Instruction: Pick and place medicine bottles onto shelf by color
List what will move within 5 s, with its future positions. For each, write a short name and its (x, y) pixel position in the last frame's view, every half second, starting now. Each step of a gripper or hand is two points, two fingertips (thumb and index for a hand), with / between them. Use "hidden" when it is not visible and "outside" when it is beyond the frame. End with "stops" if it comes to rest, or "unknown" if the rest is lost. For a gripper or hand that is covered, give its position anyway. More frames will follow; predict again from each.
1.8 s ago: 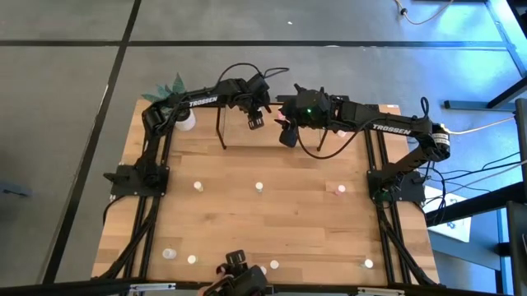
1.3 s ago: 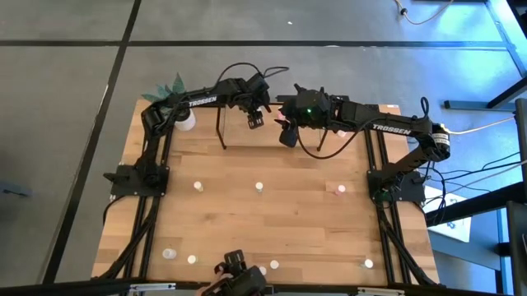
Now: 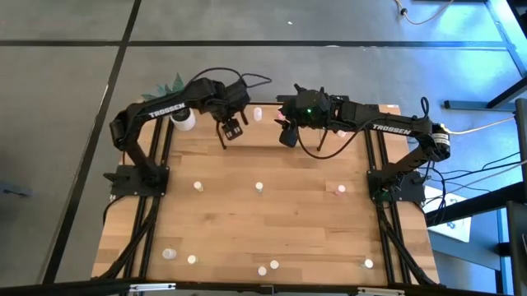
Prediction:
robot's left gripper: (226, 116)/(232, 126) (207, 138)/(214, 147) (193, 169)/(200, 177) (192, 173)/(200, 180) (192, 171)/(200, 178) (192, 169)/(200, 177) (195, 172)/(202, 180) (196, 174)/(203, 183) stops
robot's right gripper: (275, 120)/(279, 110) (275, 120)/(279, 110) (275, 120)/(279, 110) (275, 120)/(279, 110) (274, 119)/(278, 109) (270, 146)/(269, 136) stops

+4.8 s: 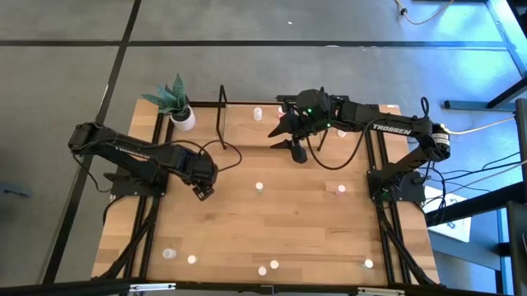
robot's left gripper: (196, 178)/(203, 187) (196, 178)/(203, 186) (194, 180)/(201, 189) (195, 181)/(203, 189) (193, 184)/(202, 191) (195, 185)/(203, 192) (197, 185)/(203, 190) (198, 186)/(202, 189) (208, 186)/(211, 189) (209, 171)/(212, 175) (219, 135)/(223, 139)

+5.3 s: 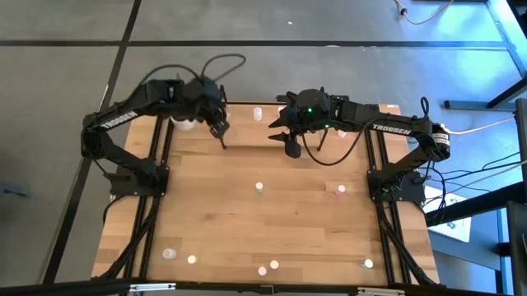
yellow bottle with white cap: (227, 116) (235, 102) (237, 103) hidden hidden hidden hidden hidden hidden hidden hidden
operator's hand: outside outside outside (207, 291)/(198, 280) (207, 287)/(201, 273) (207, 286)/(202, 271) stops
robot's left gripper: (220, 112)/(223, 115) (228, 97)/(231, 101) (234, 102)/(235, 106) (238, 110)/(238, 114) stops
robot's right gripper: (269, 136)/(269, 126) (269, 133)/(270, 122) (269, 133)/(270, 123) (269, 133)/(270, 123) (269, 132)/(271, 122) (270, 125)/(273, 116) (275, 130)/(278, 122) stops

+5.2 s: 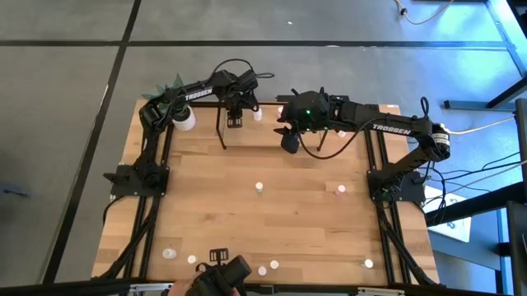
robot's left gripper: (237, 112)/(237, 116) (236, 111)/(237, 117) (236, 110)/(237, 119) (236, 108)/(237, 118) (236, 103)/(236, 114) (234, 104)/(236, 114) (232, 104)/(234, 115) (224, 108)/(226, 120) (215, 128)/(219, 139) (204, 137)/(211, 146) (204, 140)/(211, 151)
robot's right gripper: (274, 130)/(278, 121) (274, 130)/(278, 121) (274, 130)/(278, 121) (274, 130)/(278, 121) (274, 130)/(278, 121) (274, 130)/(278, 121) (274, 130)/(278, 121) (274, 130)/(278, 121) (274, 130)/(278, 121) (277, 144)/(279, 135) (305, 180)/(307, 171)

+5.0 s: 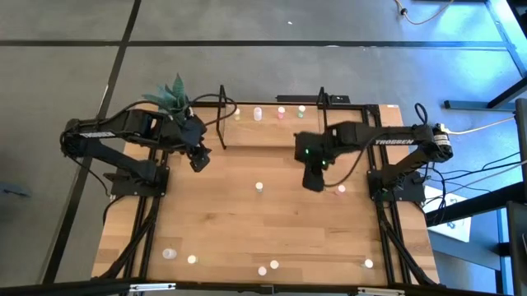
robot's left gripper: (204, 140)/(211, 151) (205, 142)/(211, 153) (206, 142)/(211, 154) (212, 145)/(216, 158) (212, 145)/(216, 158) (212, 145)/(216, 158) (217, 153)/(218, 167) stops
robot's right gripper: (305, 180)/(307, 171) (332, 190)/(335, 180) (337, 189)/(338, 179) (343, 193)/(344, 183) stops

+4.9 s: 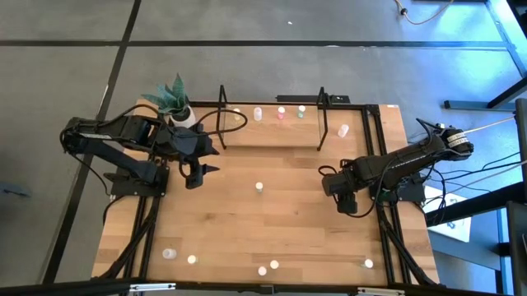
robot's right gripper: (341, 195)/(341, 186) (340, 194)/(341, 185) (339, 194)/(341, 182) (341, 195)/(343, 181) (338, 195)/(341, 181) (337, 196)/(340, 185) (337, 196)/(340, 185) (338, 196)/(340, 185) (337, 193)/(339, 188) (326, 194)/(328, 190) (309, 165)/(312, 161)

